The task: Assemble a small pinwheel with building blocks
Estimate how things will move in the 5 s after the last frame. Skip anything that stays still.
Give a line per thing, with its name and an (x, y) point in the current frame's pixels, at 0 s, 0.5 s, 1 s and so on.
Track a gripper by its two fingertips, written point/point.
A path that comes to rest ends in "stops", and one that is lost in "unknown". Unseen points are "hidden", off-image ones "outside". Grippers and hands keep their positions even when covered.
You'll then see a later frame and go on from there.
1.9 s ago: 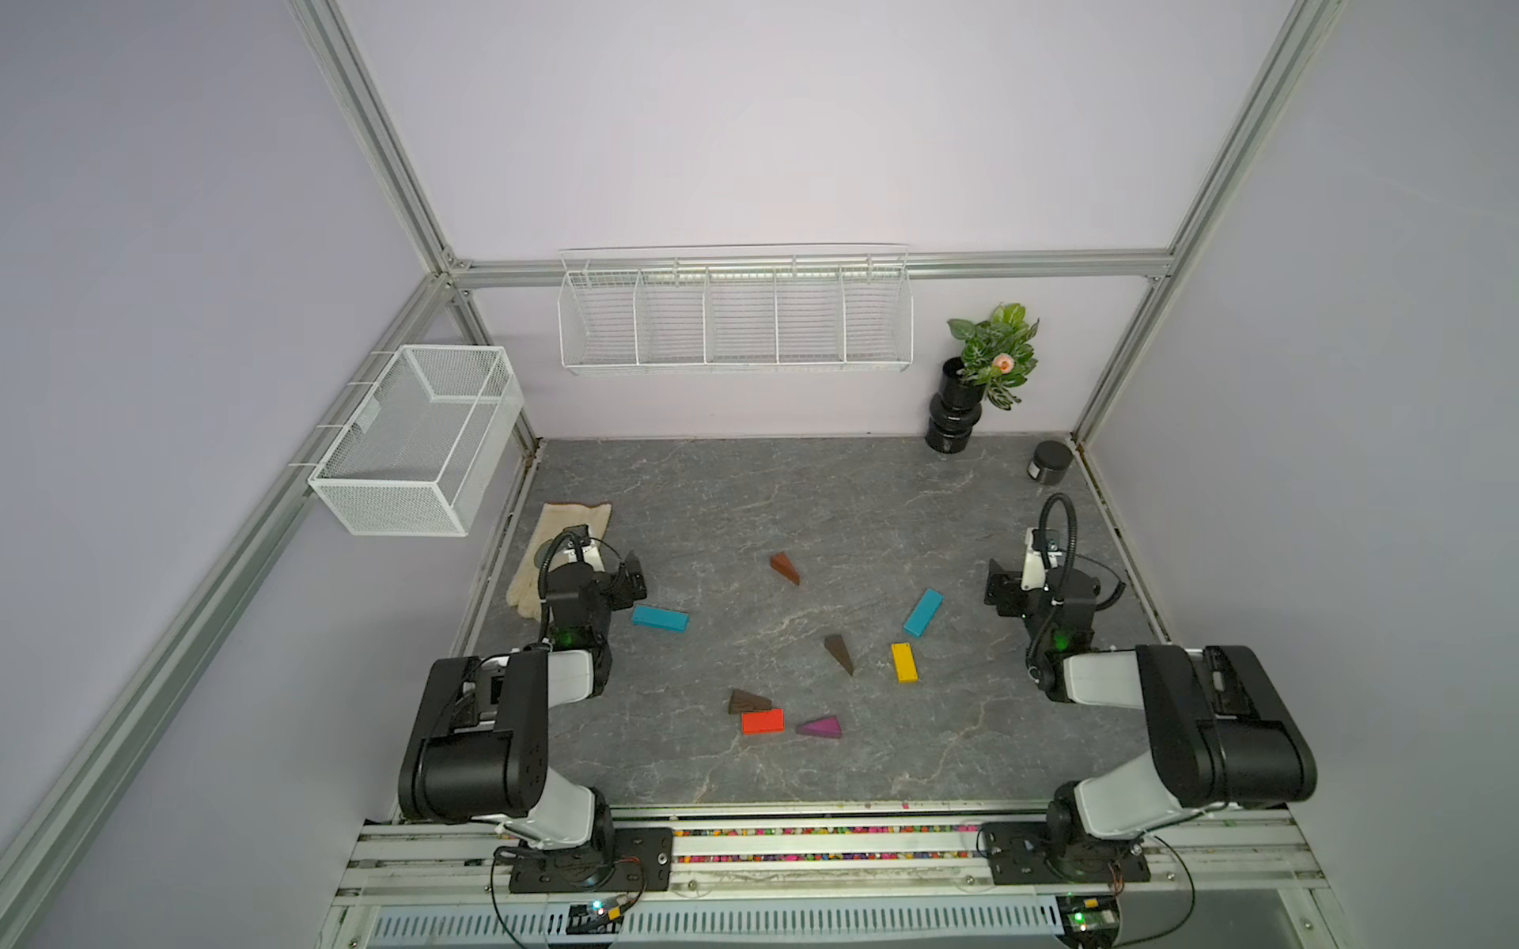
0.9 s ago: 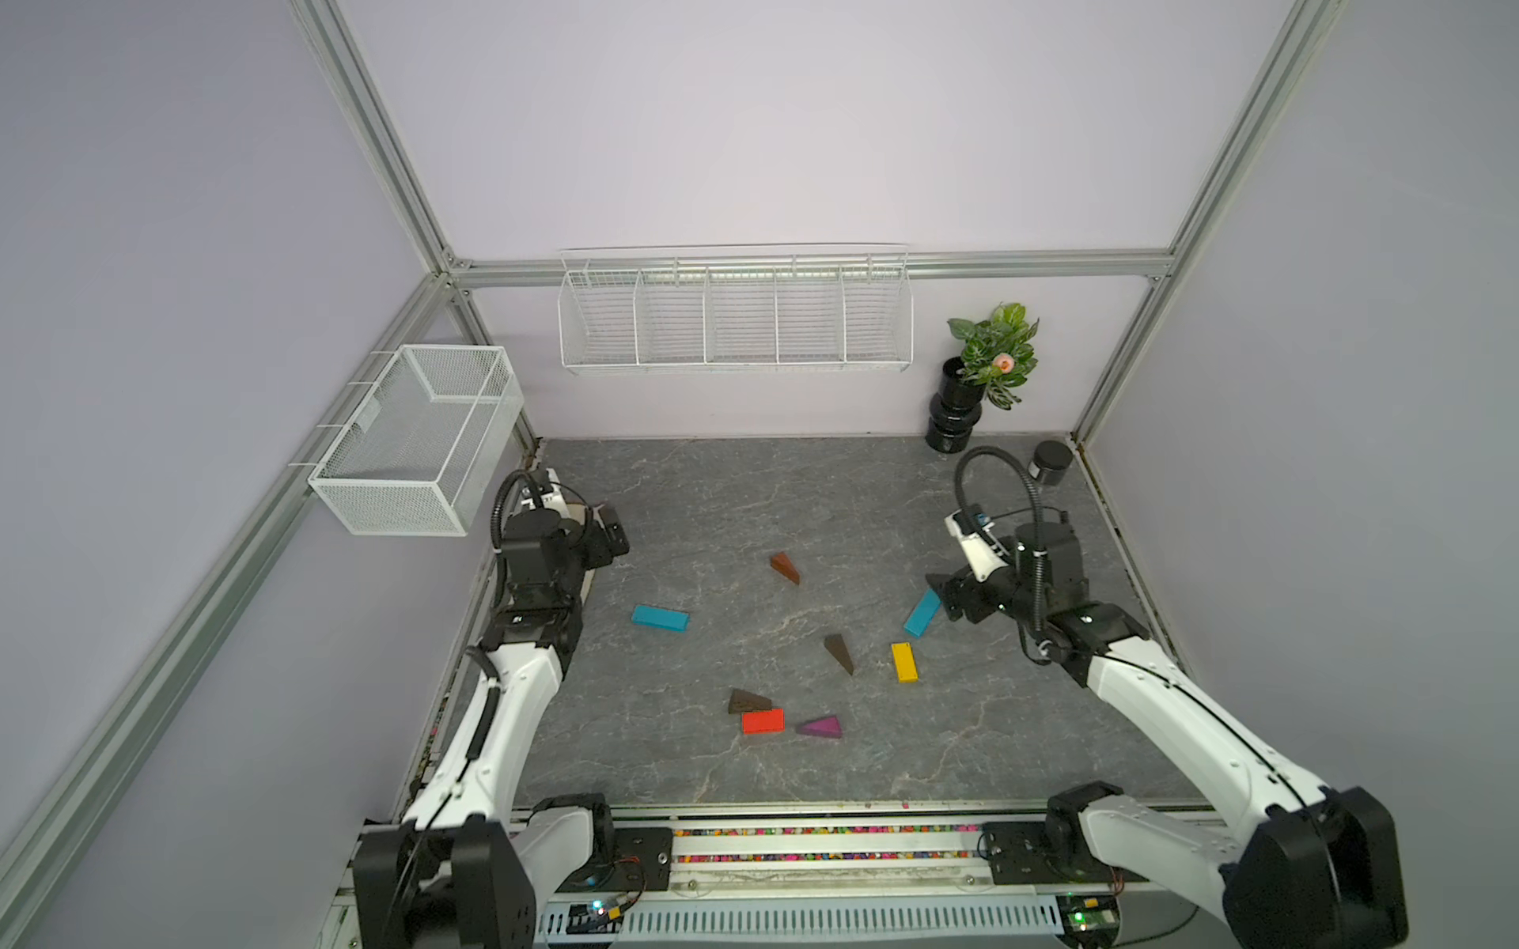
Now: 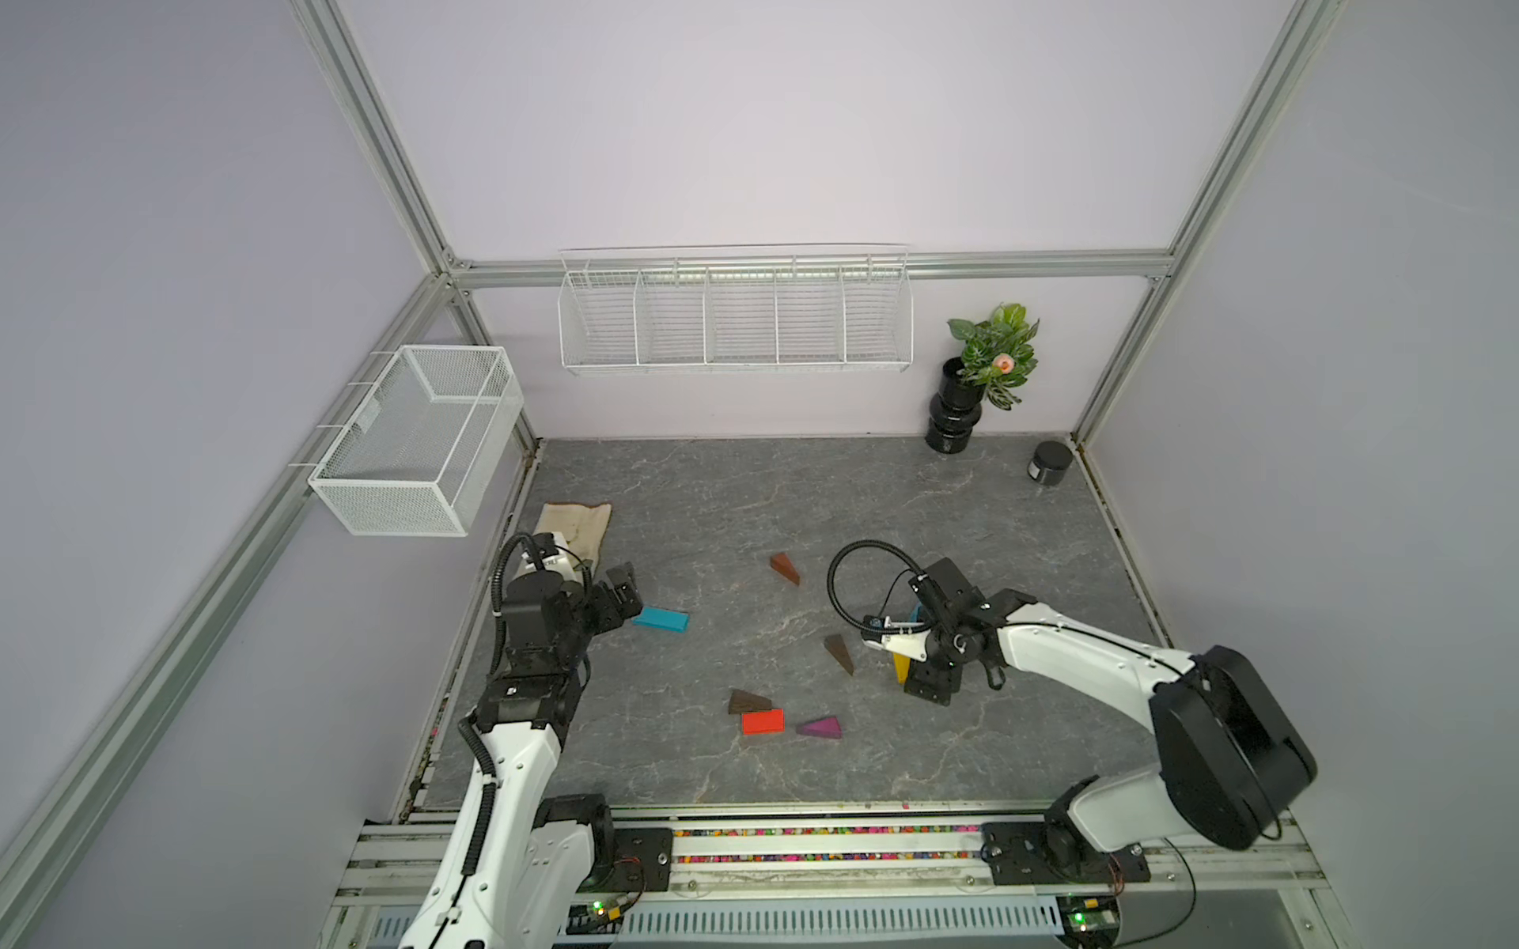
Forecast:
yellow rectangular block: (904, 662) (904, 662) hidden hidden hidden (874, 606) (854, 582) (854, 579) hidden (854, 579) (854, 579)
robot's right gripper: (911, 690)/(920, 638) (894, 673)/(902, 618) (883, 653)/(908, 615) (874, 644)/(907, 614) (883, 650)/(909, 629) (849, 592)/(880, 582) (827, 580)/(872, 573) (793, 567)/(845, 560) (783, 670)/(823, 644) (757, 727)/(805, 698) (743, 733)/(791, 708)

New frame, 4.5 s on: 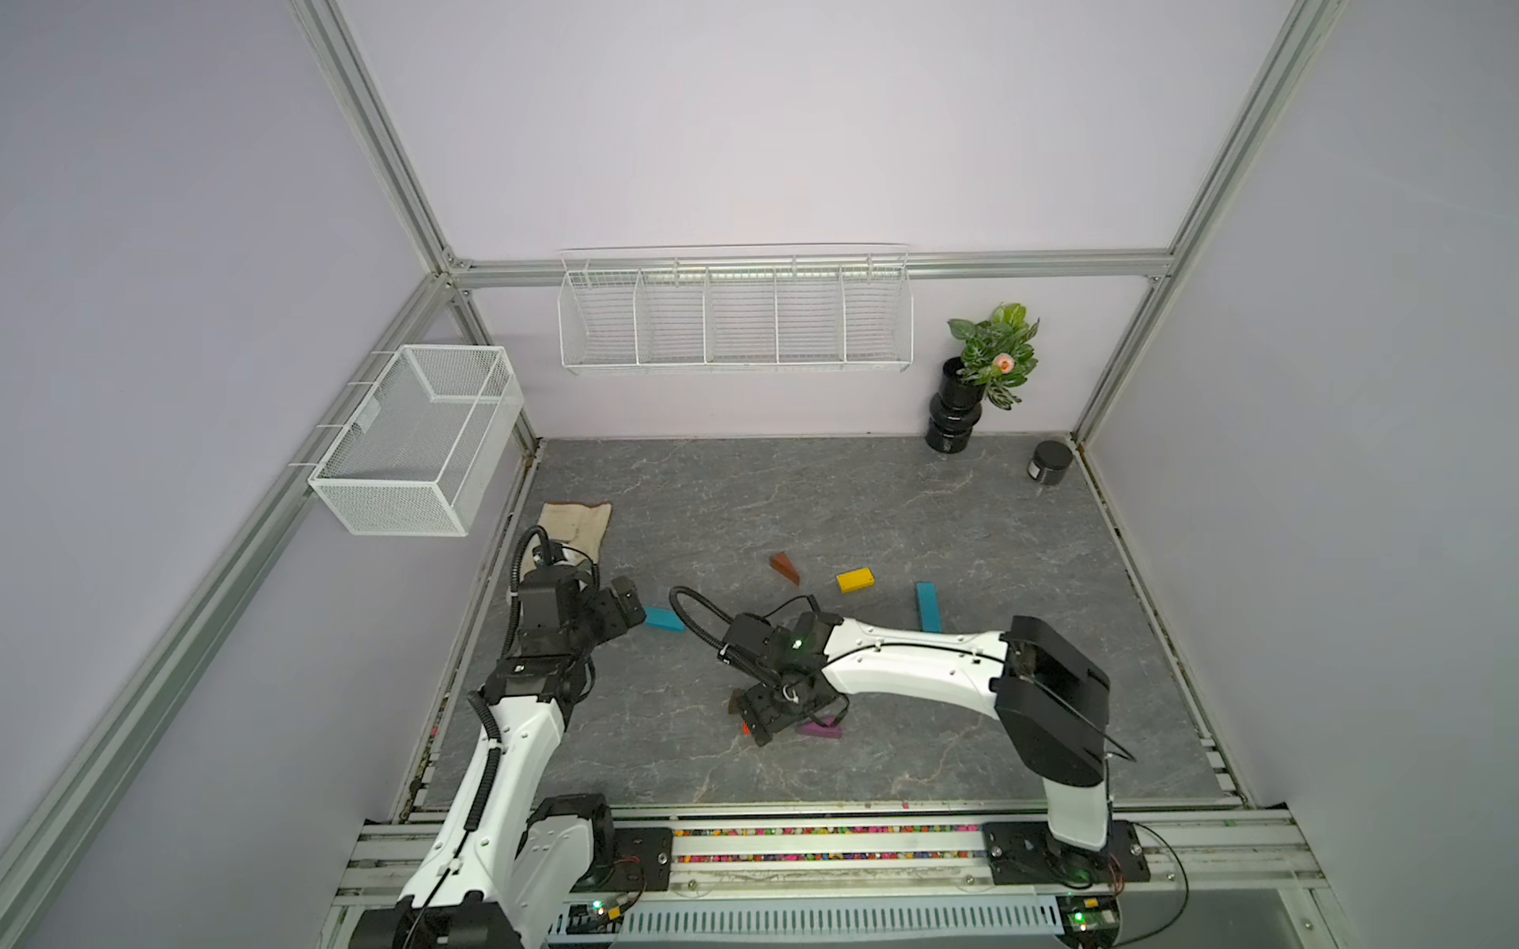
red rectangular block: (762, 721) hidden hidden hidden hidden hidden (847, 563) stops
robot's right gripper: (757, 727)/(805, 698) (743, 733)/(791, 708) (755, 730)/(790, 713) (792, 640)/(827, 628) (822, 571)/(853, 561) (823, 553)/(852, 542) (829, 571)/(860, 559) (825, 560)/(863, 546) (830, 564)/(858, 553) stops

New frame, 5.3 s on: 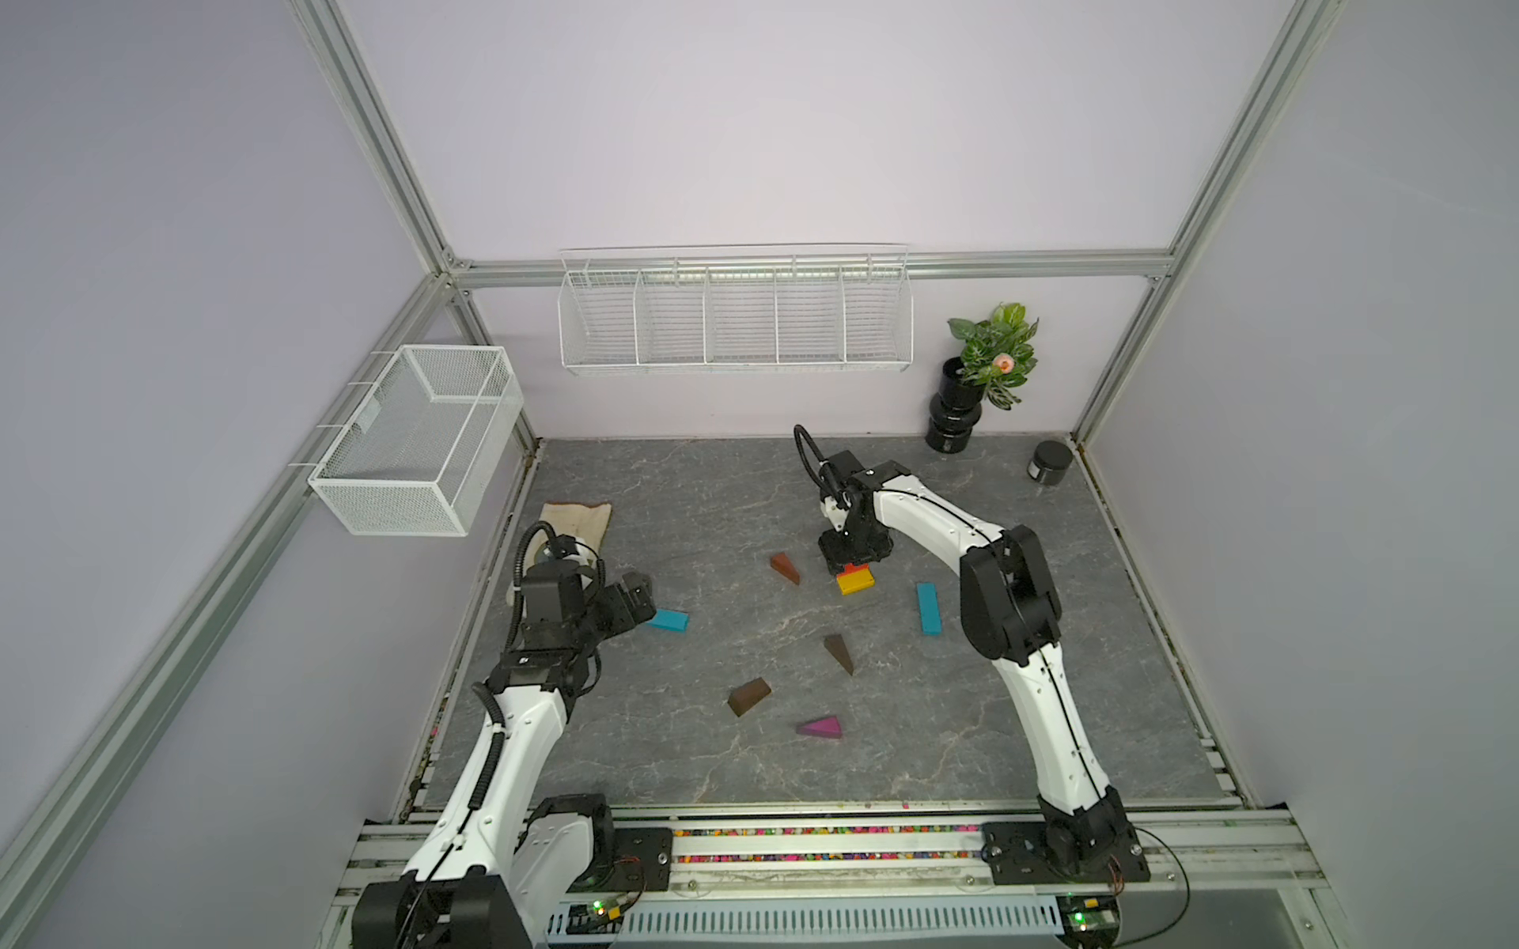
robot's left gripper: (593, 603)/(647, 581) (593, 603)/(647, 581) (594, 603)/(648, 581) (594, 603)/(648, 581) (594, 603)/(648, 581) (594, 603)/(648, 581) (598, 604)/(651, 583) (690, 590)/(746, 599) (794, 583)/(818, 626) (842, 618)/(841, 663) (844, 643)/(845, 656)
robot's right gripper: (832, 571)/(862, 561) (828, 574)/(860, 562) (829, 574)/(863, 561) (831, 573)/(864, 561) (830, 573)/(865, 561) (832, 573)/(865, 561) (829, 574)/(868, 560) (862, 535)/(909, 523) (940, 597)/(991, 596) (970, 599)/(1023, 607) (973, 598)/(1026, 606)

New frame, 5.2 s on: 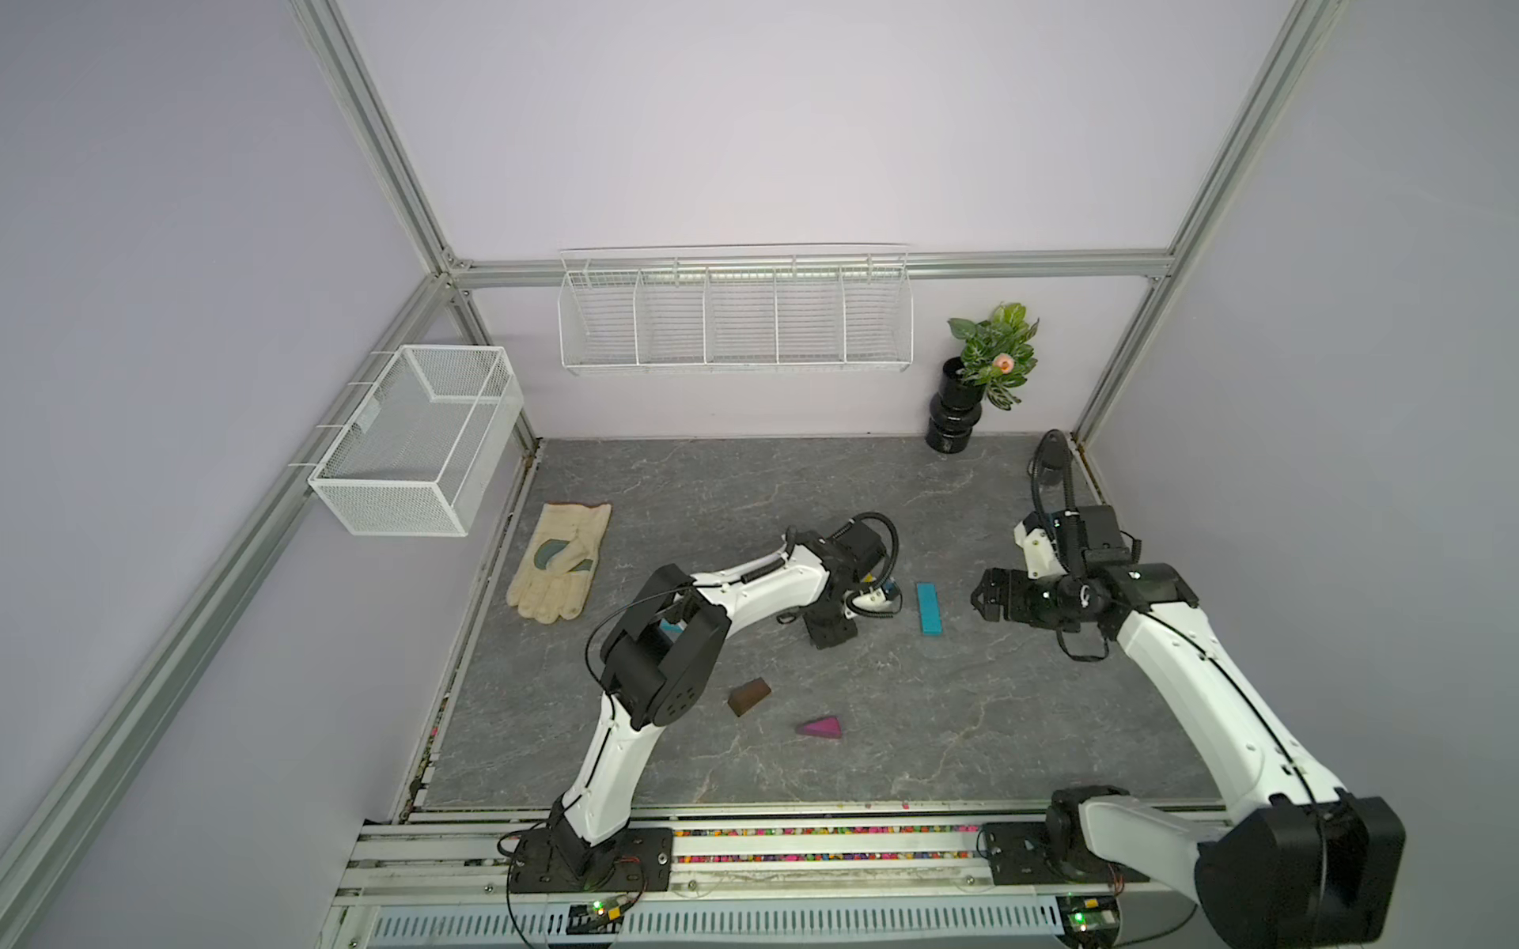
wide dark brown wedge: (748, 698) (748, 698) (748, 698) (748, 698) (748, 698) (748, 698) (748, 698) (748, 698) (748, 698) hidden (809, 675)
robot's left gripper: (828, 627)/(832, 638) (824, 612)/(830, 621) (822, 612)/(829, 621) (819, 609)/(834, 626) (815, 571)/(838, 593) (737, 664)/(773, 676) (686, 660)/(731, 656) (714, 665)/(755, 673) (727, 694)/(764, 709) (745, 710)/(761, 718) (805, 689)/(817, 697)
robot's right gripper: (974, 599)/(1026, 607) (973, 603)/(1025, 611) (973, 603)/(1025, 611) (973, 603)/(1026, 611) (965, 605)/(1017, 610) (878, 680)/(913, 645) (833, 738)/(852, 690) (826, 681)/(854, 641) (861, 651)/(895, 614) (877, 665)/(906, 622) (861, 706)/(868, 650)

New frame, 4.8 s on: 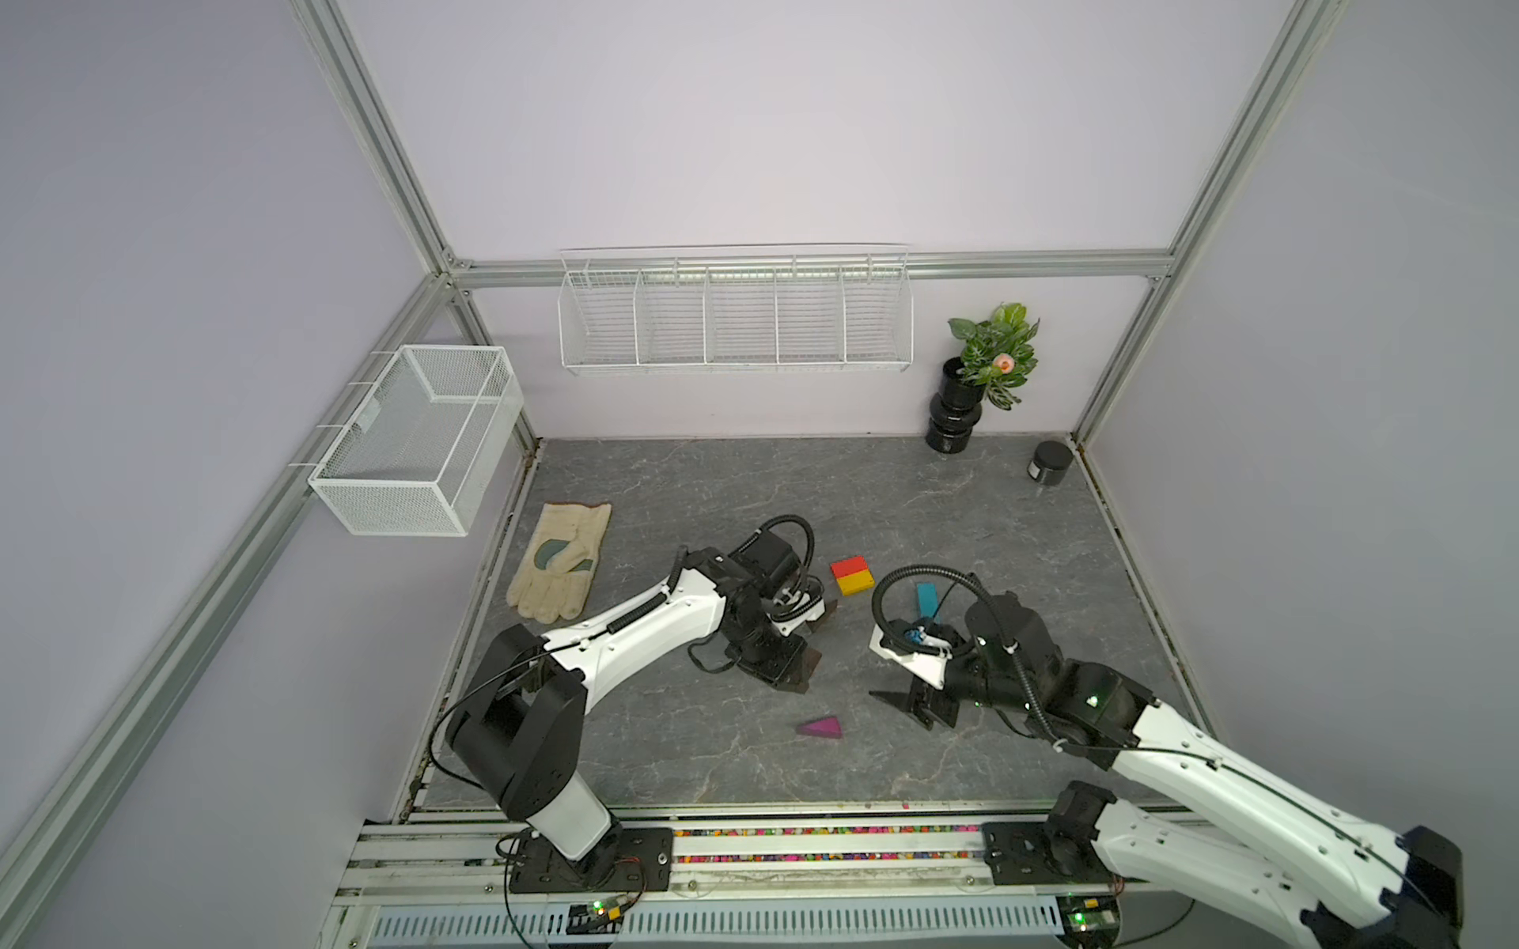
wide dark brown wedge: (805, 669) (814, 685) hidden hidden hidden hidden (904, 555) stops
robot's left gripper: (788, 683)/(803, 690) (812, 701)/(822, 708) (818, 707)/(827, 713) (815, 704)/(830, 713) (723, 618)/(754, 625) (696, 554)/(727, 563) (741, 533)/(767, 556) (768, 542)/(783, 575) (790, 549)/(796, 577) (801, 559)/(803, 577) (807, 546)/(813, 578)
robot's right gripper: (872, 693)/(886, 641) (852, 708)/(851, 658) (838, 705)/(834, 673) (835, 693)/(834, 681) (869, 621)/(874, 611) (879, 533)/(887, 528) (912, 542)/(932, 537) (895, 555)/(924, 549) (907, 559)/(938, 556) stops

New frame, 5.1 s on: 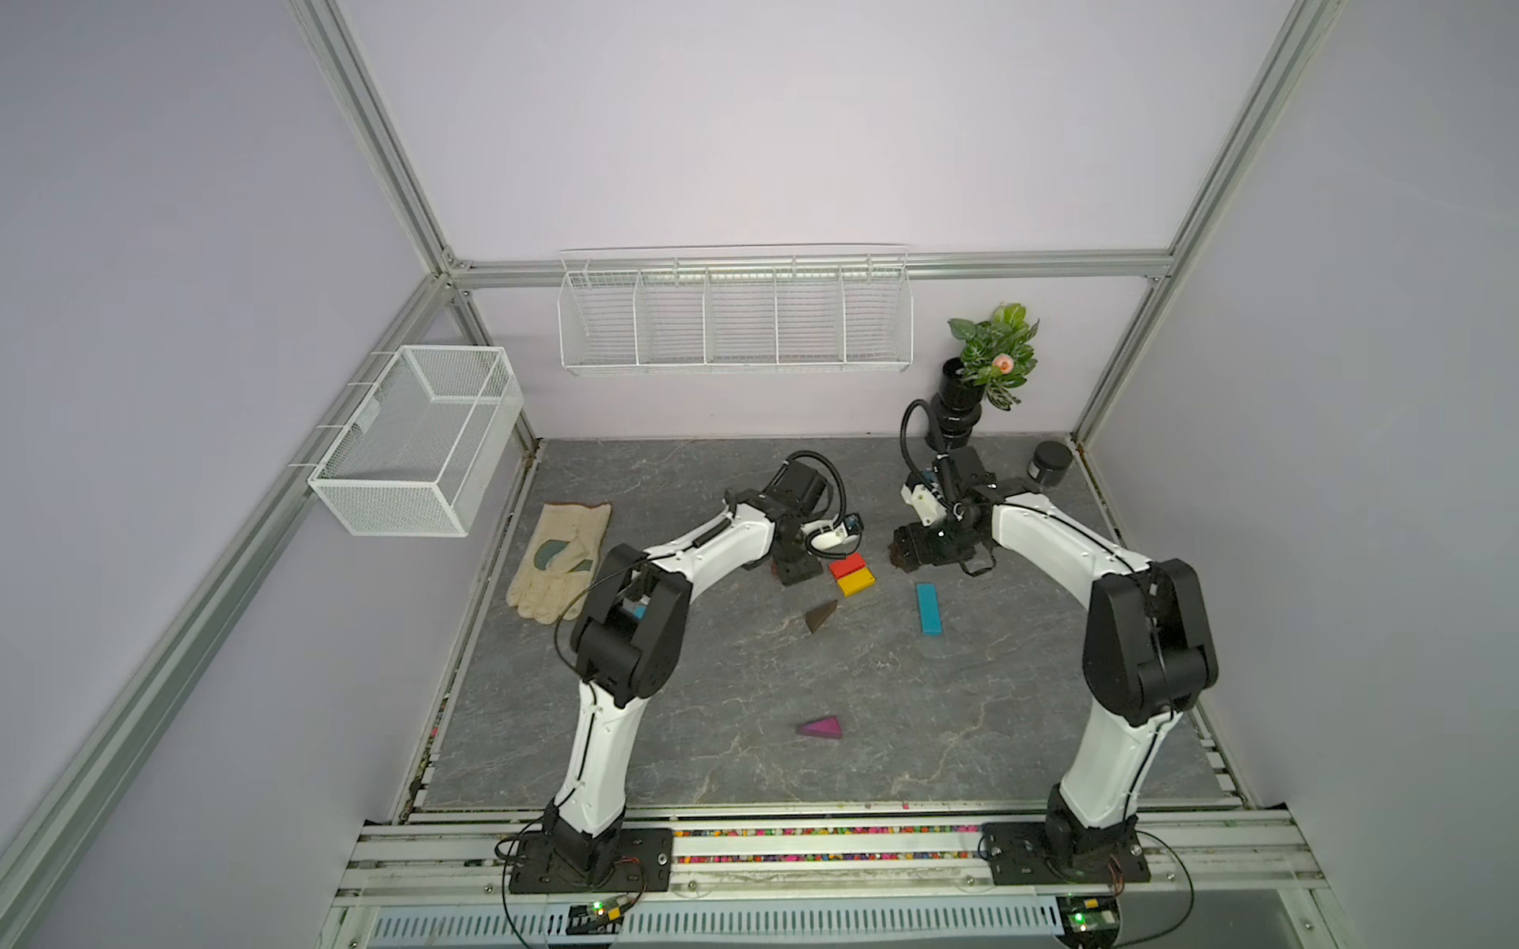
robot's left gripper: (801, 541)/(811, 574) (728, 525)/(761, 550) (703, 550)/(741, 570) (702, 559)/(740, 577) (704, 561)/(742, 578) (703, 563)/(741, 580) (702, 567)/(741, 584) (703, 569)/(741, 586) (706, 540)/(743, 558) (665, 573)/(707, 580) (663, 581)/(705, 587)
robot's right gripper: (892, 560)/(928, 555) (842, 556)/(880, 542) (819, 562)/(854, 547) (824, 568)/(857, 553) (828, 571)/(862, 555) (832, 575)/(863, 560) (834, 578)/(863, 563) (828, 579)/(864, 562) (822, 538)/(855, 516) (785, 574)/(807, 552) (785, 567)/(793, 558)

